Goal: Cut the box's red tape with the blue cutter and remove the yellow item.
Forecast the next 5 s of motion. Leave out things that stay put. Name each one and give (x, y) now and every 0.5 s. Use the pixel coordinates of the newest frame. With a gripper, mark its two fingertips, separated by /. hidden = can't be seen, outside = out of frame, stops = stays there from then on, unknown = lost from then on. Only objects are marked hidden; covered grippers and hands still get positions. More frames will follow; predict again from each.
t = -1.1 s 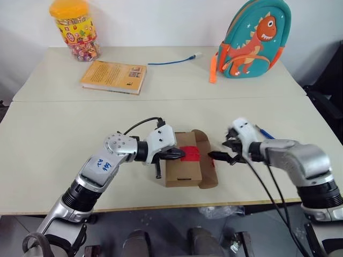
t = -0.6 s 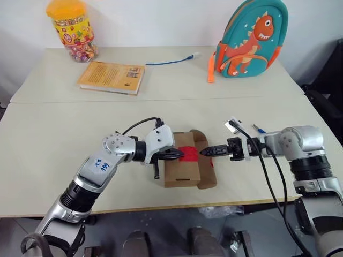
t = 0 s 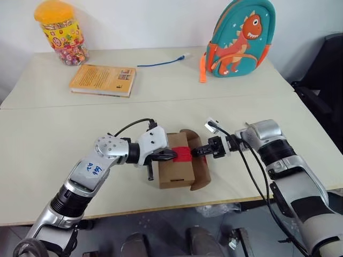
cardboard box with red tape: (182, 160) (192, 160) (225, 145) (223, 151) (220, 159) (220, 159) (220, 156) (220, 154) (224, 152) (224, 150) (215, 157)
yellow plush chick: hidden hidden hidden hidden (203, 157) (196, 156) (186, 156) (200, 147) (205, 145) (207, 144) (183, 159)
left gripper: (177, 156)/(177, 154) (182, 157)/(182, 155) (201, 146)/(200, 144) (200, 149)/(199, 147) (205, 148)/(204, 145) (197, 161)/(195, 159) (176, 172)/(175, 170) (170, 172)/(169, 170) (189, 152)/(188, 149) (196, 152)/(195, 149) (171, 170)/(169, 168)
right gripper: (191, 154)/(192, 152) (201, 154)/(202, 152) (233, 137)/(234, 135) (226, 138)/(227, 136) (224, 144)/(225, 142) (229, 142)/(230, 140) (238, 137)/(240, 135) (237, 138)/(238, 135) (236, 137)/(237, 134) (236, 136)/(237, 134) (231, 139)/(232, 137)

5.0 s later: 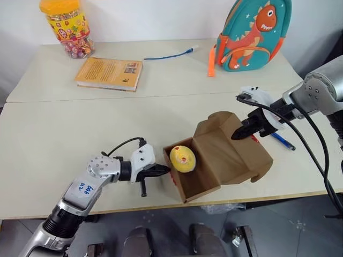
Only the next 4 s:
cardboard box with red tape: (215, 157) (210, 157) (211, 155) (216, 156) (216, 155) (218, 155) (219, 155) (224, 155) (218, 154)
yellow plush chick: (183, 159) (180, 156) (175, 158) (180, 158) (181, 158) (175, 137) (159, 89) (88, 139) (81, 146)
left gripper: (171, 170)/(169, 168) (165, 167)/(163, 161) (128, 165)/(115, 145) (151, 152)/(147, 128) (175, 159)/(178, 137) (172, 144)/(174, 130) (155, 90)/(152, 85) (91, 142)/(83, 138) (65, 171)/(46, 159)
right gripper: (231, 139)/(232, 137) (226, 140)/(227, 138) (253, 132)/(256, 107) (251, 162)/(250, 130) (253, 176)/(253, 140) (246, 173)/(250, 137) (233, 157)/(240, 123) (197, 154)/(200, 122) (218, 149)/(222, 116)

